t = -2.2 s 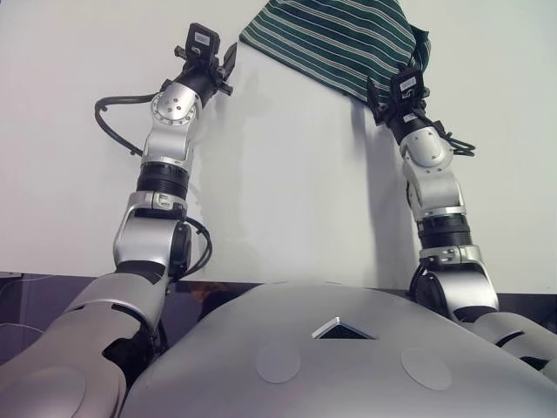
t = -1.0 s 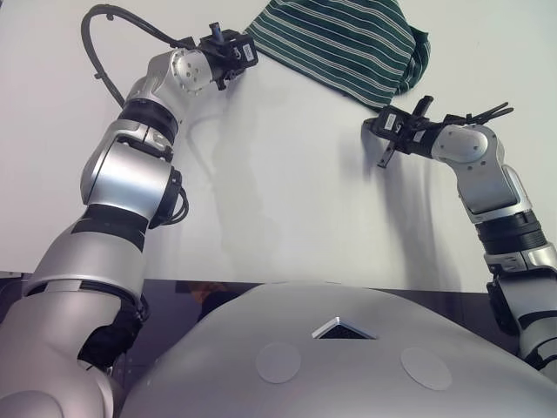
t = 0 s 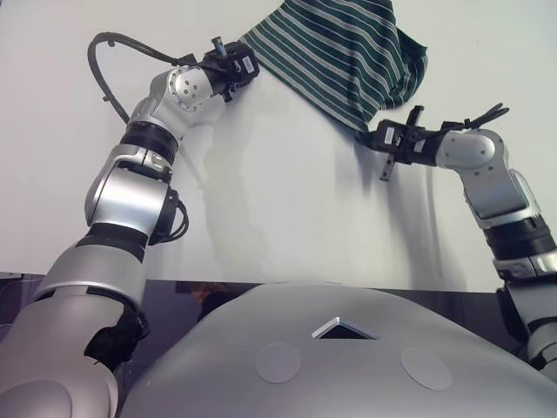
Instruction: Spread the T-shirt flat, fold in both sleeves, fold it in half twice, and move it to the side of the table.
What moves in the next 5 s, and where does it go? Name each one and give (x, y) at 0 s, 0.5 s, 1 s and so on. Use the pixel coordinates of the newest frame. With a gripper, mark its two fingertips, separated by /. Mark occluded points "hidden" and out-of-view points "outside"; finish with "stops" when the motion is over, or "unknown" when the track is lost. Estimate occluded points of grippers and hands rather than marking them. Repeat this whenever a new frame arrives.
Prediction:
green striped T-shirt: (347, 52) (350, 74) (348, 70) (305, 29) (290, 7) (320, 13) (293, 137) (291, 138) (290, 135) (290, 132) (290, 129)
left gripper: (246, 48)/(250, 55) (252, 70)/(253, 92) (252, 82)/(252, 87) outside outside outside (218, 235)/(217, 241) (200, 88)/(200, 96) (186, 74)/(188, 86) (172, 61)/(177, 77) (173, 57)/(178, 70)
right gripper: (359, 140)/(361, 135) (386, 163)/(387, 158) (373, 149)/(375, 144) outside outside outside (371, 237)/(371, 231) (390, 132)/(393, 112) (369, 118)/(371, 105) (348, 104)/(349, 98) (347, 95)/(347, 89)

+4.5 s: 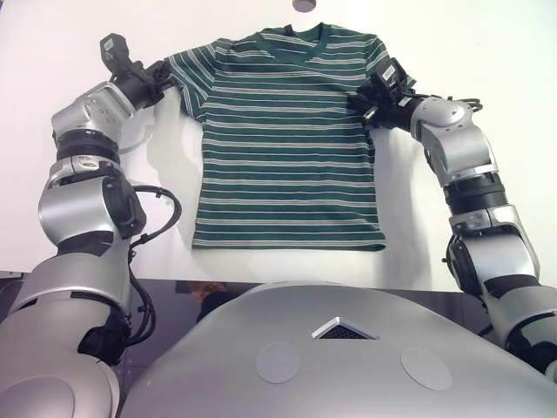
left gripper: (172, 61)/(177, 77) (173, 57)/(178, 70) (174, 53)/(179, 64) (180, 44)/(184, 54) (216, 68)/(219, 76) (243, 132)/(242, 137) (207, 118)/(207, 123) (162, 82)/(163, 87) (192, 59)/(193, 65) (232, 40)/(235, 46) (247, 98)/(249, 104)
right gripper: (348, 104)/(349, 98) (347, 95)/(347, 89) (345, 86)/(346, 80) (342, 66)/(345, 58) (332, 31)/(339, 20) (336, 25)/(339, 19) (348, 66)/(350, 61) (346, 188)/(346, 183) (351, 216)/(351, 212) (386, 129)/(386, 124) (394, 84)/(396, 78)

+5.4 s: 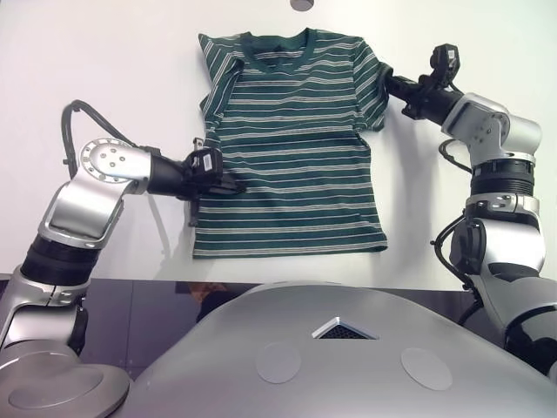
green striped T-shirt: (286, 144) (285, 145) (284, 146) (284, 147) (284, 148) (270, 147) (257, 133) (246, 110) (239, 108) (246, 116) (238, 115)
left gripper: (245, 185)/(245, 190) (230, 162)/(230, 170) (217, 152)/(217, 164) (214, 195)/(212, 212) (221, 216)/(219, 225) (208, 204)/(207, 212) (192, 149)/(192, 156) (167, 73)/(169, 80) (154, 86)/(156, 93) (180, 152)/(179, 158) (187, 149)/(186, 155)
right gripper: (383, 85)/(386, 78) (373, 104)/(378, 90) (365, 134)/(370, 117) (365, 215)/(364, 200) (387, 221)/(385, 204) (369, 191)/(369, 180) (341, 131)/(343, 124) (326, 61)/(327, 54) (325, 80)/(325, 74) (325, 165)/(325, 159) (290, 101)/(291, 96)

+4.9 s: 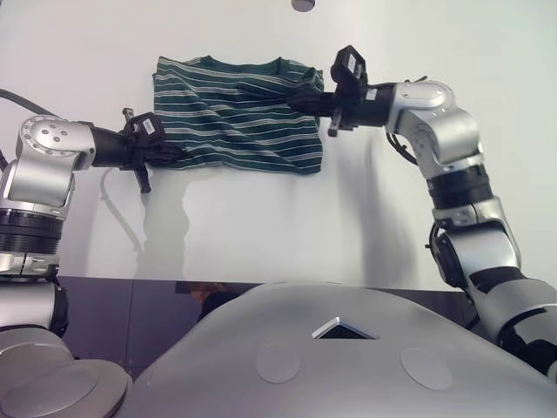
green striped T-shirt: (238, 115) (238, 114) (256, 125) (254, 124) (285, 114) (321, 105) (324, 106) (329, 109) (333, 106) (333, 90) (375, 100)
left gripper: (187, 152)/(186, 157) (185, 141)/(185, 147) (209, 71)/(209, 77) (217, 62)/(218, 67) (211, 97)/(214, 105) (228, 109)/(231, 124) (264, 149)/(261, 166) (273, 128)/(271, 138) (276, 71)/(275, 79) (255, 28)/(260, 33) (206, 6)/(217, 8)
right gripper: (287, 104)/(288, 99) (303, 89)/(304, 83) (320, 202)/(319, 197) (302, 87)/(303, 82) (323, 76)/(327, 68) (367, 110)/(375, 91) (359, 187)/(363, 166) (369, 153)/(370, 144) (380, 100)/(382, 92) (393, 58)/(395, 49) (446, 51)/(448, 42)

